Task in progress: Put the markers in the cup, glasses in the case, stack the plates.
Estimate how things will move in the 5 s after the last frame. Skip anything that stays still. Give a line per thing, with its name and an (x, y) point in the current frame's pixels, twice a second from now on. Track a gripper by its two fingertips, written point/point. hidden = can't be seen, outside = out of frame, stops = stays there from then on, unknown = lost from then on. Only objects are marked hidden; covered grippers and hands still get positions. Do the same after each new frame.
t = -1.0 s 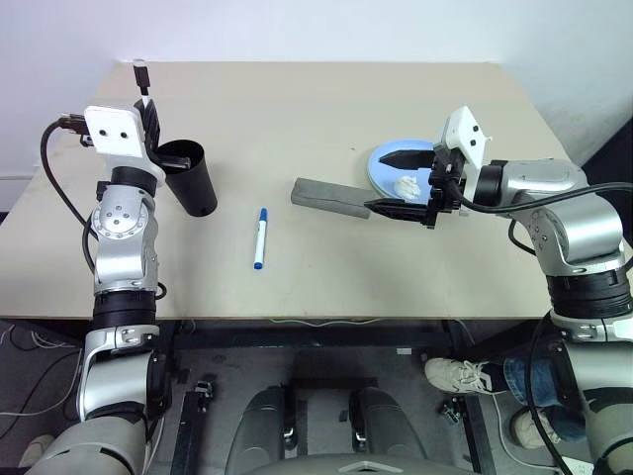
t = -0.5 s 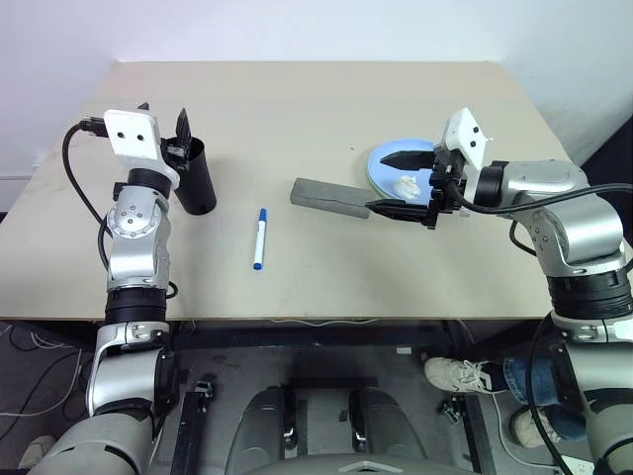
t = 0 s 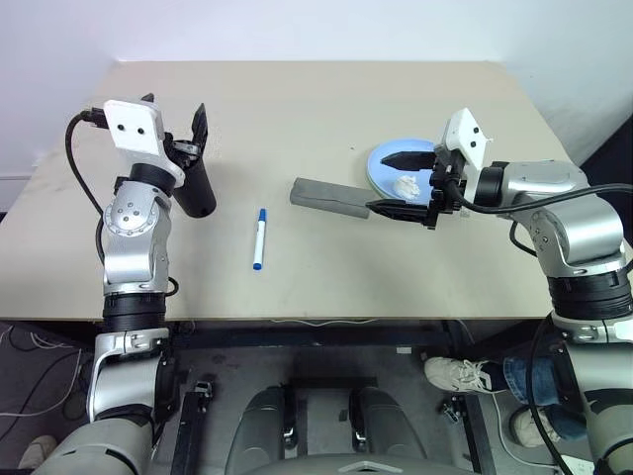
blue-capped marker: (260, 238) (260, 238) (260, 238) (260, 238) (258, 238) (245, 237) (233, 208) (229, 99) (156, 69) (149, 91) (179, 152)
left gripper: (151, 93)/(203, 103) (184, 131)/(242, 137) (209, 203)/(260, 206) (227, 235)/(271, 236) (239, 238)/(273, 239) (241, 234)/(250, 235) (229, 201)/(239, 204) (223, 95)/(238, 99) (148, 62)/(165, 64) (141, 86)/(155, 86) (124, 84)/(179, 90)

